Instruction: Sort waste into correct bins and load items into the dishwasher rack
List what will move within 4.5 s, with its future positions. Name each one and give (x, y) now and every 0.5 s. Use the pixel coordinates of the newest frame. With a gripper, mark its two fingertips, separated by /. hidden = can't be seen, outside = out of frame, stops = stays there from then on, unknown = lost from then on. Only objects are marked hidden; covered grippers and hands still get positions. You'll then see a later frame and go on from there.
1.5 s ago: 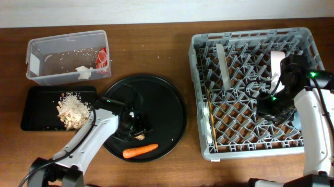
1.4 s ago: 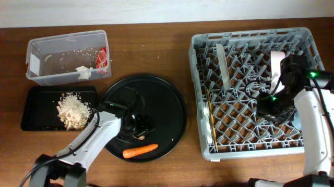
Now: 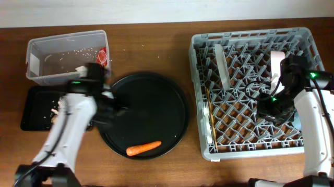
orange carrot: (143, 149) (142, 143) (123, 132) (85, 121) (65, 123) (61, 123) stops
robot's left gripper: (105, 121)/(126, 107) (139, 156)/(151, 134) (132, 140)/(136, 135) (57, 119)/(59, 113) (49, 114)/(58, 98) (87, 115)/(116, 112) (71, 137)/(105, 135) (71, 137)/(105, 135) (71, 137)/(105, 135) (80, 131)/(109, 128)
robot's right gripper: (257, 116)/(265, 119) (257, 117)/(265, 119) (257, 117)/(265, 119) (257, 117)/(265, 119) (257, 117)/(265, 119) (232, 112)/(258, 111) (248, 122)/(280, 119) (239, 112)/(270, 107) (234, 114)/(263, 111) (235, 114)/(263, 111)

